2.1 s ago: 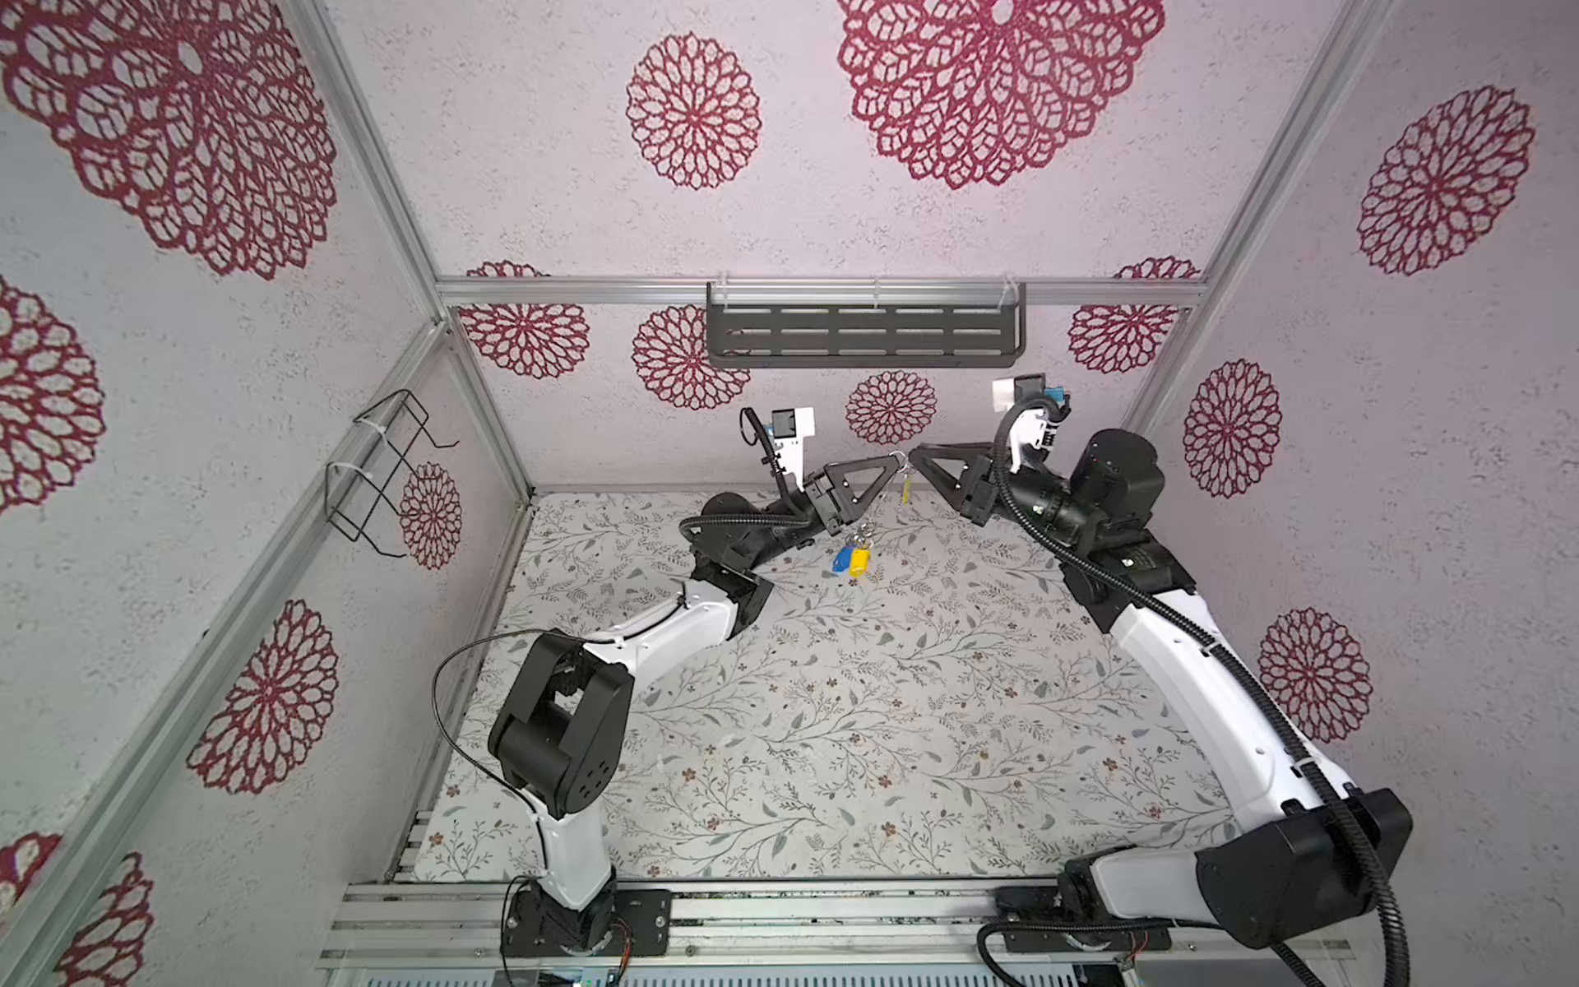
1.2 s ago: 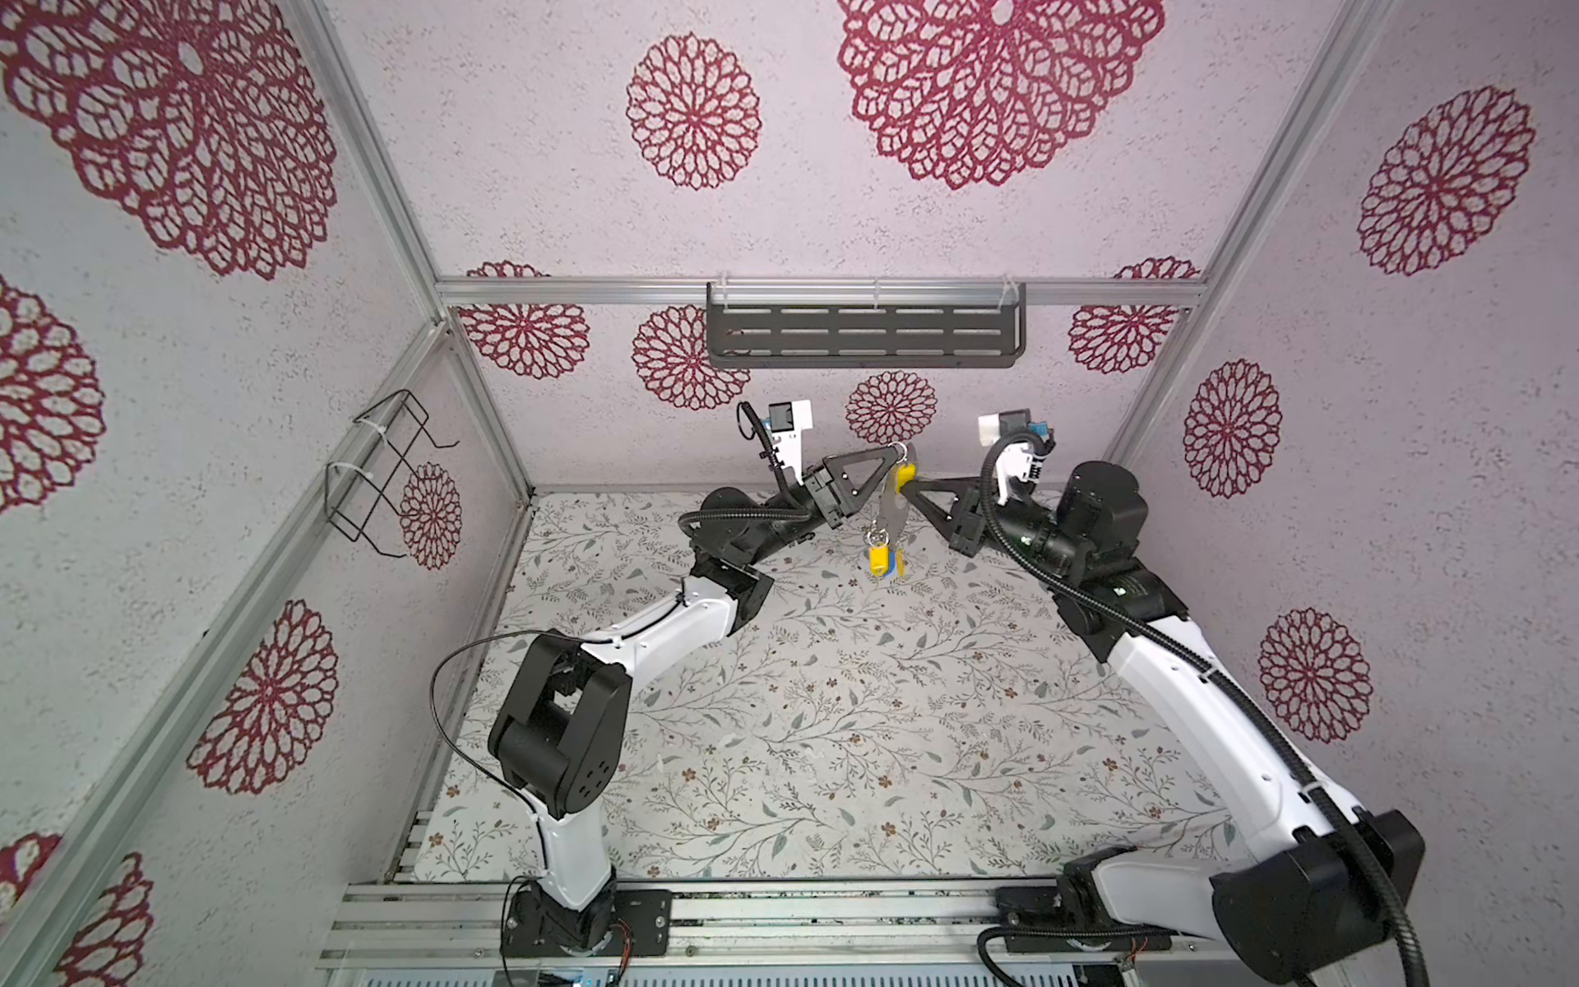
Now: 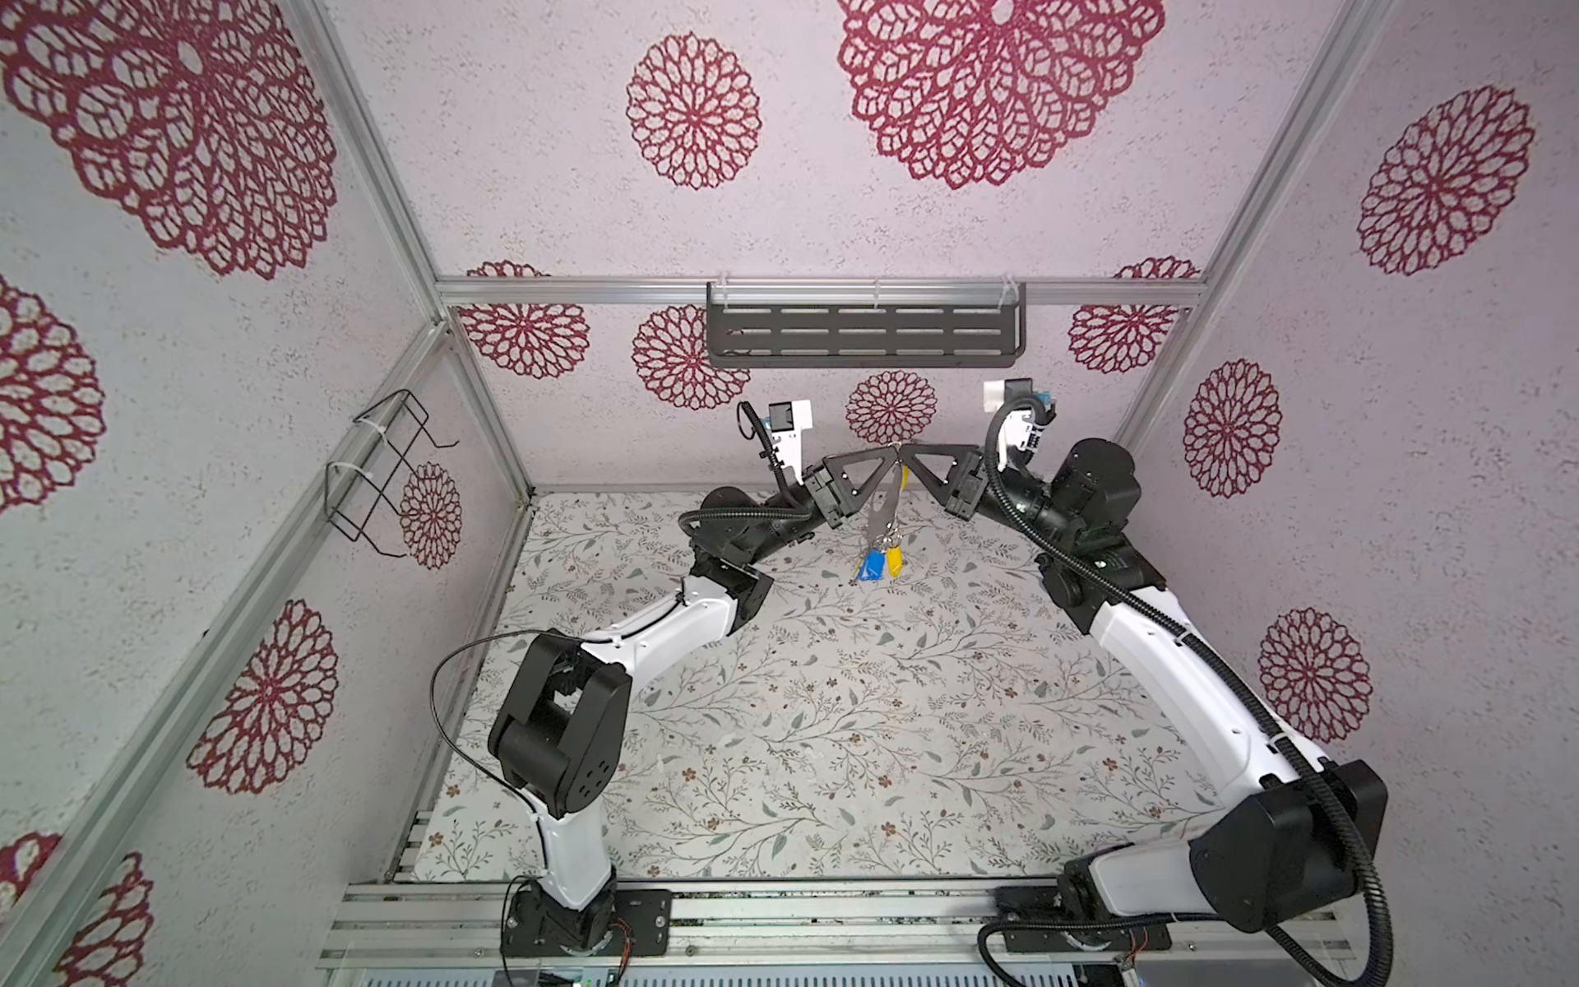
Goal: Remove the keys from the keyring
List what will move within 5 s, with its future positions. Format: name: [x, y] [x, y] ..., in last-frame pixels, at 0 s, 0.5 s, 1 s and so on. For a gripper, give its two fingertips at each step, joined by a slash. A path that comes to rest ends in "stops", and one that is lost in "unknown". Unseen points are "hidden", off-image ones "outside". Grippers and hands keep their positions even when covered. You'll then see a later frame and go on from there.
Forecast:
grey metal keyring plate with tagged keys: [886, 513] [890, 510] [887, 511] [882, 530] [880, 570] [885, 581] [880, 582] [874, 581] [881, 580] [886, 581] [873, 575]
key with yellow tag: [901, 476] [894, 472] [892, 472] [897, 492] [906, 531] [905, 545] stops
robot's left gripper: [896, 453]/[896, 453] [891, 447]/[891, 448] [888, 447]/[888, 447] [871, 469]/[877, 472] [861, 502]/[868, 512] [889, 523]/[892, 534] stops
robot's right gripper: [900, 454]/[902, 453] [893, 449]/[896, 448] [893, 447]/[893, 447] [905, 455]/[905, 455] [902, 514]/[903, 514] [896, 526]/[896, 526] stops

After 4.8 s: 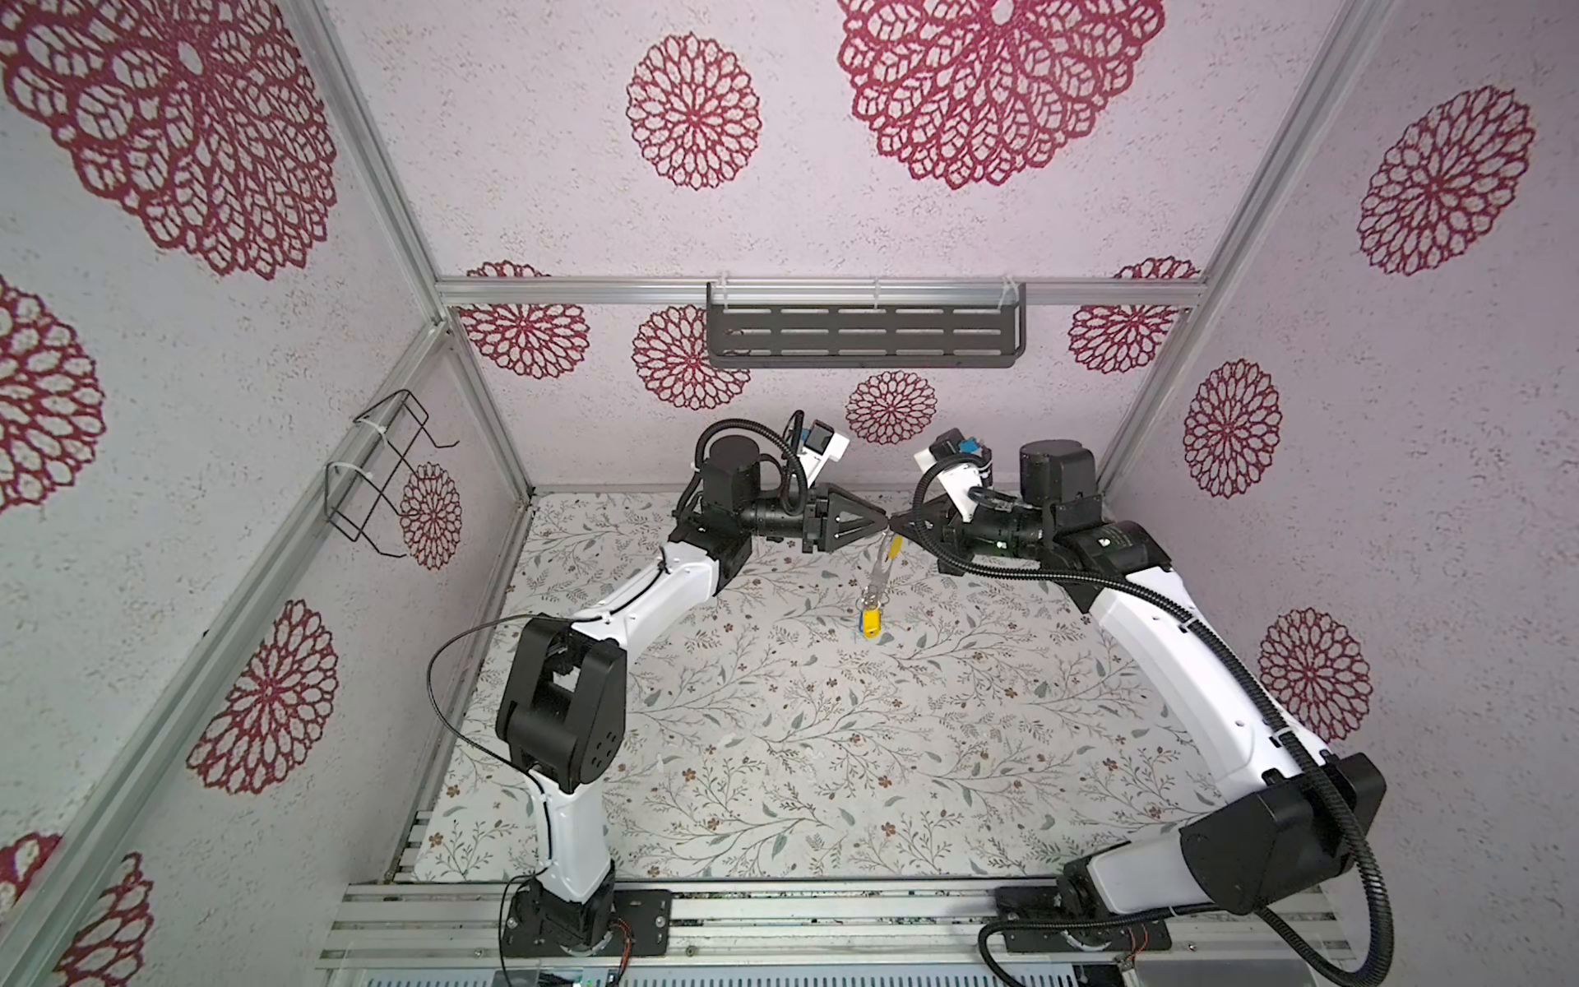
grey metal keyring plate with tagged keys: [878, 580] [866, 568] [878, 572] [876, 570] [881, 570] [876, 565] [865, 558] [850, 542] [829, 535] [864, 534] [877, 534]
key with yellow tag: [893, 545] [896, 538] [896, 537] [892, 536] [896, 523] [893, 524] [887, 532] [876, 534] [858, 527] [865, 511] [870, 506]
robot's left gripper: [883, 517]/[886, 525] [885, 522]/[885, 524] [885, 521]/[885, 522] [882, 522]/[882, 522] [886, 504]/[886, 504] [883, 503]/[883, 504] [880, 505]/[880, 505] [876, 496]/[876, 497] [857, 487]/[858, 487] stops
robot's right gripper: [892, 523]/[892, 523] [892, 515]/[892, 515] [889, 513]/[889, 513] [906, 524]/[923, 510] [898, 539]/[916, 520] [881, 516]/[893, 501] [892, 521]/[893, 521] [868, 523]/[869, 523] [848, 514]/[848, 514] [863, 539]/[879, 528] [909, 477]/[918, 471]

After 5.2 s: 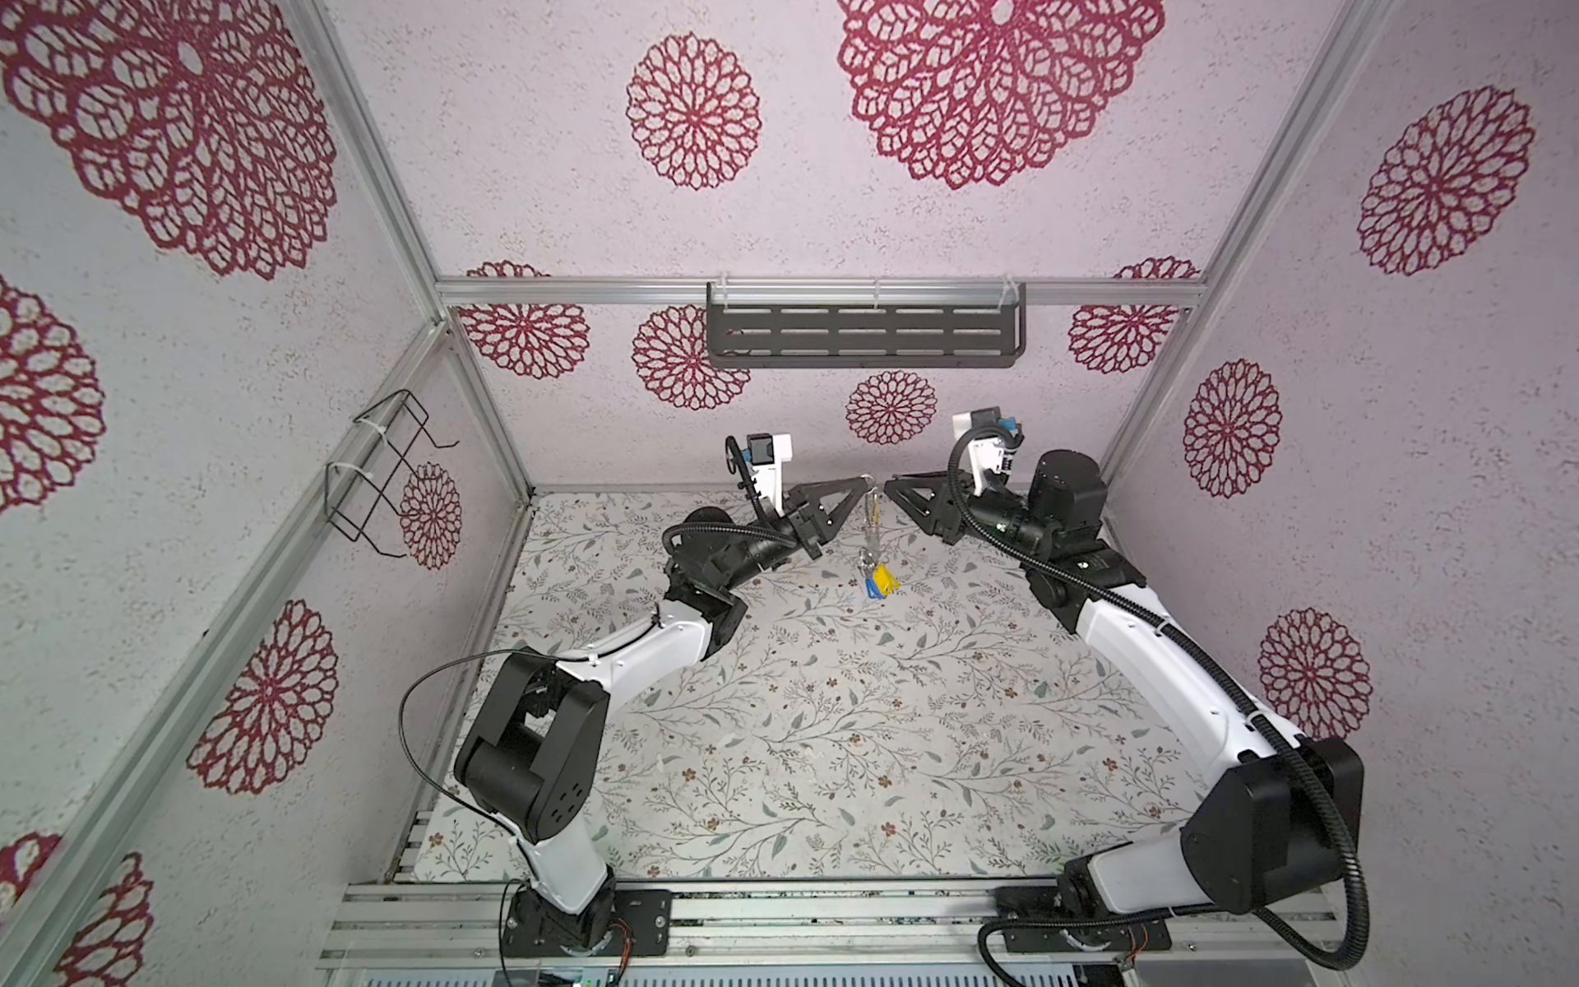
grey metal keyring plate with tagged keys: [876, 535] [854, 528] [861, 537] [866, 560] [866, 605] [853, 605] [857, 608] [857, 612] [860, 610] stops
key with yellow tag: [871, 506] [871, 498] [871, 509] [874, 533] [881, 575] stops
robot's left gripper: [864, 483]/[864, 483] [869, 475]/[869, 475] [867, 475]/[868, 475] [837, 508]/[847, 519] [854, 553]/[860, 568] [862, 555]/[865, 563] [864, 551]/[868, 565] [870, 562]/[870, 563] [868, 561]/[869, 561] [859, 541]/[868, 554] [860, 547]/[867, 563]
robot's right gripper: [889, 487]/[898, 481] [876, 480]/[883, 473] [874, 478]/[874, 478] [875, 522]/[875, 522] [874, 554]/[874, 554] stops

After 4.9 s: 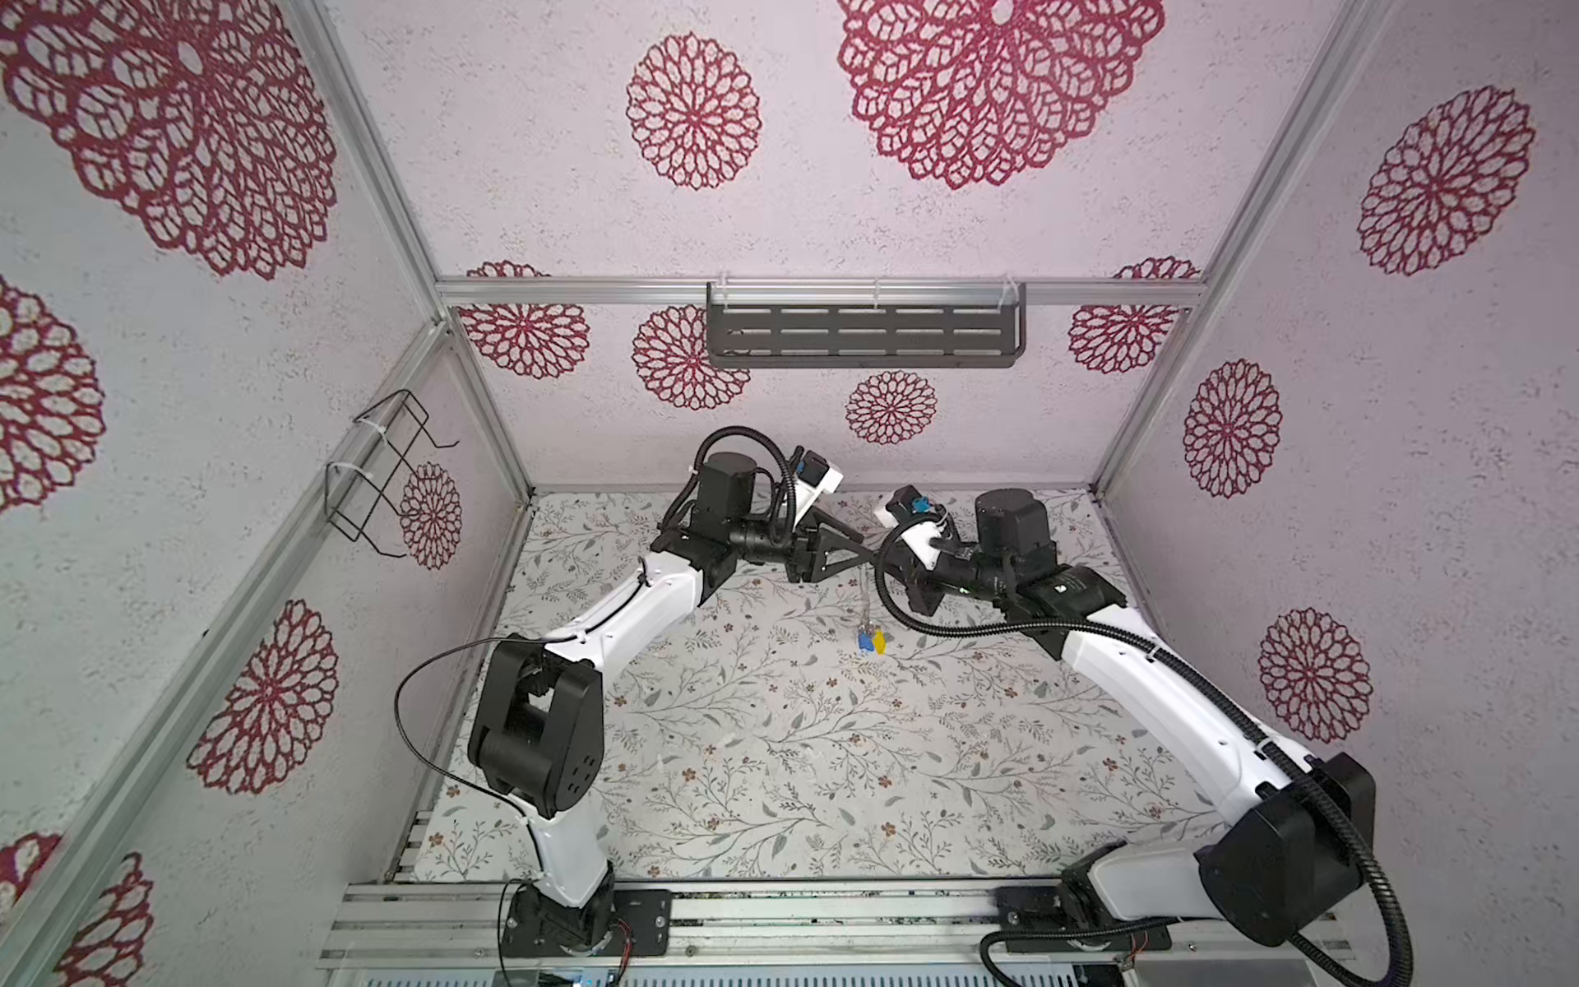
grey metal keyring plate with tagged keys: [871, 605] [866, 605] [864, 606] [864, 607] [861, 606] [854, 600] [858, 592] [851, 577] [833, 568] [837, 582] [857, 587]
key with yellow tag: [876, 575] [872, 575] [871, 575] [871, 574] [872, 572] [877, 570] [878, 565] [874, 552] [871, 541] stops
robot's left gripper: [864, 542]/[870, 558] [850, 554]/[856, 566] [863, 549]/[867, 560] [866, 553]/[868, 560] [869, 551]/[870, 560] [869, 557]/[869, 558] [870, 555]/[870, 555] [872, 539]/[872, 539] [868, 531]/[868, 531] [870, 519]/[870, 519] [876, 520]/[877, 520]
robot's right gripper: [872, 556]/[873, 555] [872, 551]/[872, 551] [870, 552]/[870, 552] [871, 551]/[871, 551] [872, 546]/[872, 546] [873, 546]/[873, 546] [889, 546]/[904, 532] [881, 557]/[906, 532] [868, 540]/[885, 522] [873, 547]/[877, 542] [879, 542]/[891, 532]

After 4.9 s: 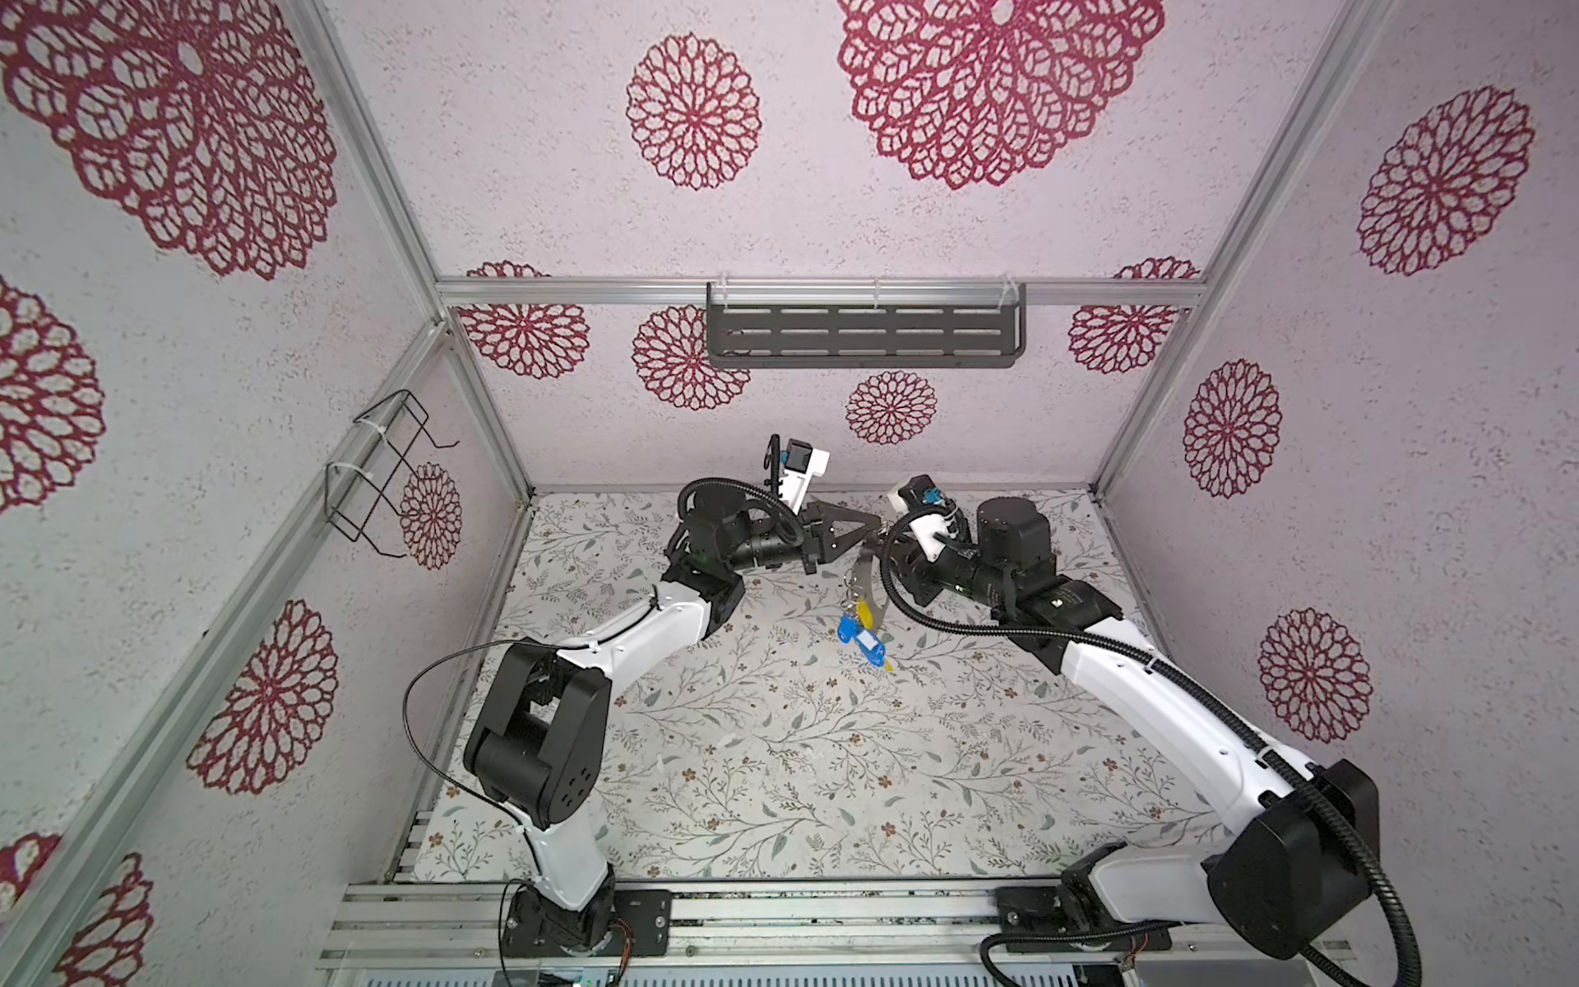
grey metal keyring plate with tagged keys: [861, 587] [841, 587] [866, 587] [850, 589] [864, 580] [876, 563] [844, 538] [859, 552] [840, 581] [831, 600] [826, 612]
key with yellow tag: [883, 540] [883, 538] [886, 538] [881, 543] [883, 543] [888, 533] [844, 582] [879, 586] [938, 630] [935, 633] [920, 627]
robot's left gripper: [877, 521]/[877, 521] [876, 523]/[876, 523] [866, 536]/[867, 537] [858, 534]/[858, 534] [859, 528]/[859, 528] [866, 521]/[866, 521] [866, 491]/[867, 491] [851, 496]/[851, 496] [842, 569]/[842, 569] [751, 597]/[796, 597] [621, 579]/[681, 582]
robot's right gripper: [874, 546]/[890, 531] [886, 551]/[893, 543] [904, 530]/[904, 530] [896, 558]/[897, 558] [903, 552]/[903, 552] [903, 533]/[903, 533] [858, 593]/[858, 593] [894, 592]/[895, 592] [961, 630]/[961, 630] [953, 654]/[968, 657] [1019, 591]/[1080, 604]

